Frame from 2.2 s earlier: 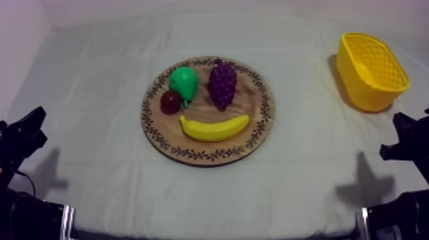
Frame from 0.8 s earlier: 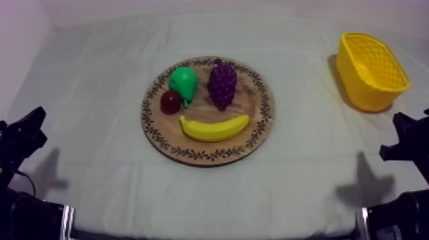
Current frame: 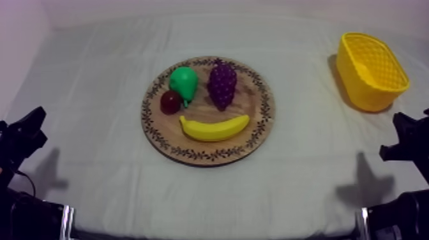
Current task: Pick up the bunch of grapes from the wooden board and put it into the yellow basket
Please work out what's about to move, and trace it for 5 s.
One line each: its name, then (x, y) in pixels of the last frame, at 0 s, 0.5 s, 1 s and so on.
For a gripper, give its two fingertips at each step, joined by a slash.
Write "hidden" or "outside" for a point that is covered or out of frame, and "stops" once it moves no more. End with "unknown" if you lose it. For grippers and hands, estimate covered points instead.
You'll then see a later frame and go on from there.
robot's right gripper: (392, 115)/(393, 115) (392, 115)/(393, 115) (393, 111)/(394, 110) (396, 74)/(396, 74) (368, 33)/(368, 33) (321, 2)/(322, 2) (283, 1)/(284, 1) (249, 8)/(249, 8) (223, 21)/(223, 21) (216, 46)/(217, 46) (202, 56)/(235, 47)

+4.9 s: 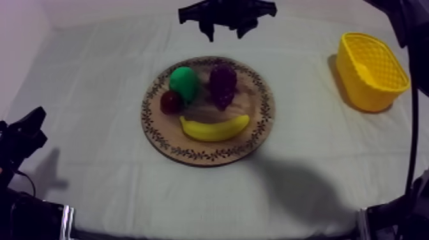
purple bunch of grapes: (223, 85) (223, 85) (223, 85) (222, 85) (224, 81) (247, 61) (297, 28) (335, 14) (358, 27) (380, 40) (375, 58)
robot's right gripper: (206, 54)/(231, 47) (201, 63)/(244, 51) (202, 83)/(241, 72) (201, 97)/(238, 86) (205, 95)/(229, 88) (219, 72)/(246, 64) (269, 24)/(298, 20) (311, 11)/(339, 10) (349, 9)/(375, 12) (360, 35)/(384, 39) (350, 54)/(376, 58)

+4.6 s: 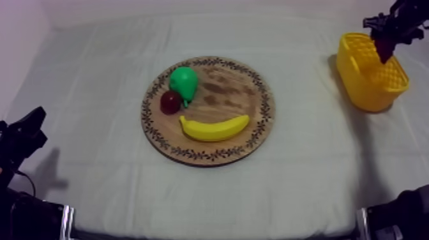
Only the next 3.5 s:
purple bunch of grapes: (385, 42) (372, 62) (367, 68) (362, 69) (358, 71) stops
robot's right gripper: (359, 40)/(383, 44) (348, 54)/(377, 58) (351, 44)/(384, 49) (378, 41)/(399, 46) (395, 60)/(411, 65) (400, 89)/(412, 91) (396, 109)/(400, 109) (397, 113)/(398, 113)

